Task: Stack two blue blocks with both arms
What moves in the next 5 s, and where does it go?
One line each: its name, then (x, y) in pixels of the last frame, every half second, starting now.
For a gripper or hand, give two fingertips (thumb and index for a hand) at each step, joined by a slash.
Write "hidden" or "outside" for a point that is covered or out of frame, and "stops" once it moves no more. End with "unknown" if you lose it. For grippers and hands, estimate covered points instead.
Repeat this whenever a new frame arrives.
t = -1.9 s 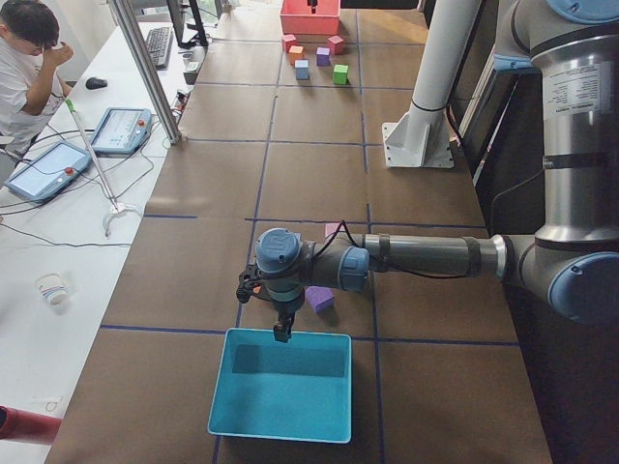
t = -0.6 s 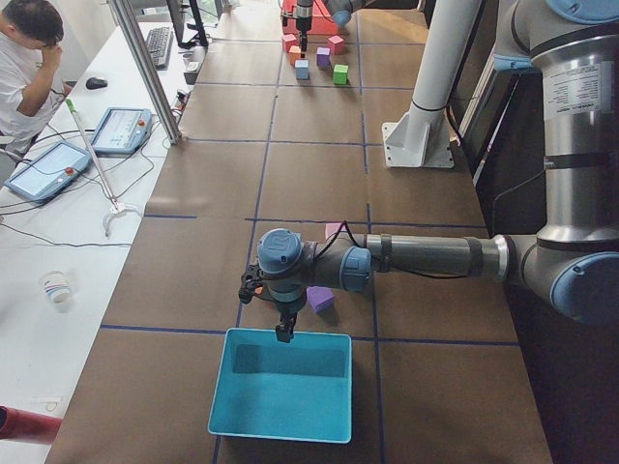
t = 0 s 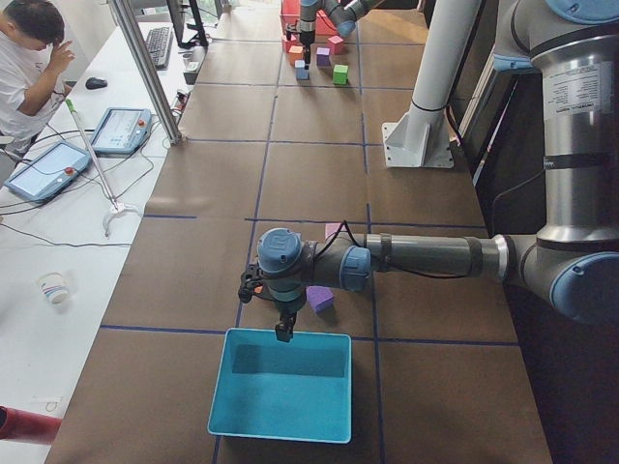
light blue block: (302, 70) (301, 70) (298, 79) (294, 104) (290, 129) (289, 135) stops
robot's left gripper: (290, 336)/(300, 303) (290, 336)/(300, 303) (290, 336)/(300, 303) (290, 333)/(300, 300) (292, 330)/(301, 298) (292, 330)/(301, 297) (291, 329)/(300, 297) (284, 326)/(294, 293) (261, 308)/(274, 277) (255, 282)/(268, 252) (271, 262)/(279, 236)
robot's right gripper: (308, 72)/(307, 62) (306, 80)/(304, 72) (299, 85)/(298, 79) (287, 122)/(289, 114) (291, 142)/(293, 134) (290, 148)/(293, 135) (280, 125)/(283, 112) (269, 61)/(268, 51) (293, 16)/(287, 9) (317, 7)/outside (318, 6)/outside

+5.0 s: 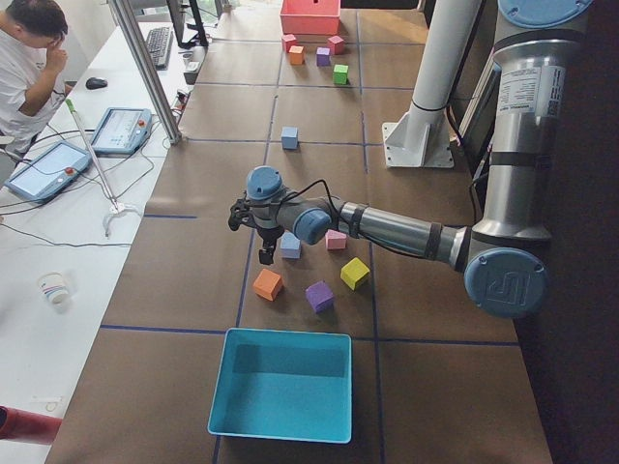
light blue block: (290, 246) (290, 246) (290, 246) (288, 226) (284, 187) (281, 148) (284, 138) (288, 128) stops
hand on the left: (53, 44)/(62, 38) (54, 45)/(61, 40) (54, 45)/(60, 42) (56, 44)/(61, 41) (58, 41)/(64, 39) (61, 39)/(67, 37) (60, 32)/(66, 31) (59, 26)/(65, 25) (62, 40)/(67, 41) (65, 60)/(70, 63) (69, 80)/(74, 84)
robot's left gripper: (270, 262)/(279, 236) (284, 254)/(289, 231) (291, 258)/(296, 236) (292, 257)/(296, 239) (286, 226)/(289, 213) (283, 156)/(285, 145) (293, 131)/(294, 122) (292, 132)/(293, 123) (291, 132)/(292, 122) (284, 125)/(286, 110) (264, 149)/(272, 132)

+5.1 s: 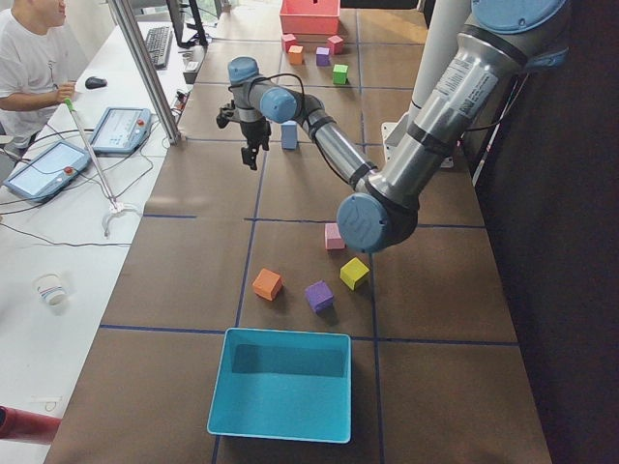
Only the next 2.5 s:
robot's left gripper: (256, 168)/(267, 150) (242, 248)/(258, 223) (271, 313)/(285, 282) (284, 338)/(296, 305) (281, 343)/(294, 310) (281, 343)/(295, 311)

